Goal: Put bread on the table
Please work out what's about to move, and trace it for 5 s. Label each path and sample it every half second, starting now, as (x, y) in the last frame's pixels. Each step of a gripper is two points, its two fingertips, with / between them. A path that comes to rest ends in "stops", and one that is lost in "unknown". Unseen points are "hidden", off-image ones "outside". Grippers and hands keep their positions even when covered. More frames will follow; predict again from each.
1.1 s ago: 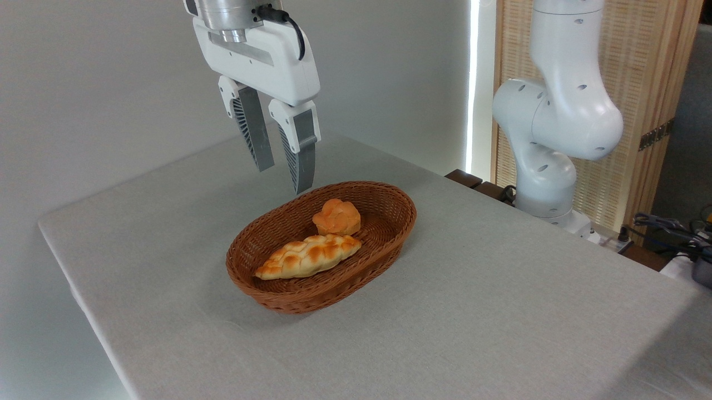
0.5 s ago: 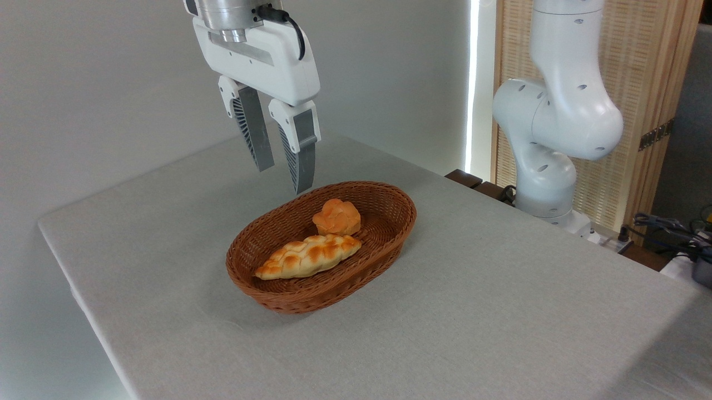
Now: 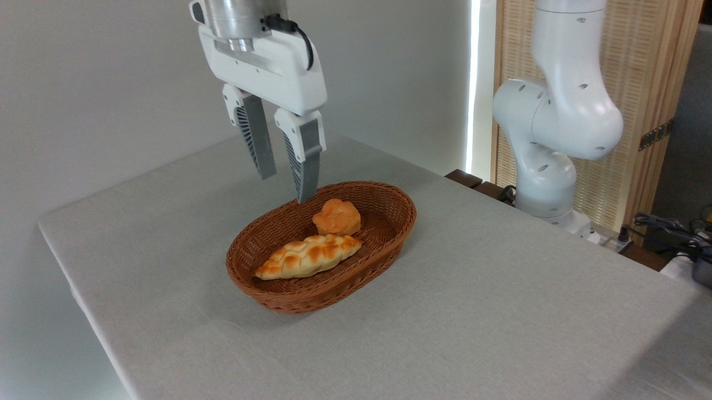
round orange bread roll: (337, 218) (337, 218) (337, 219) (337, 219) (336, 217) (345, 216) (386, 271) (367, 323) (369, 329) stops
robot gripper: (268, 177)/(303, 201) (325, 177)/(355, 200) (328, 193)/(351, 211) (331, 209)/(348, 221) (332, 215)/(345, 224) (341, 208)/(354, 218) (381, 260)/(395, 271) (363, 316)/(376, 327) (349, 293)/(374, 319) (294, 213)/(328, 244) (254, 181)/(288, 210)

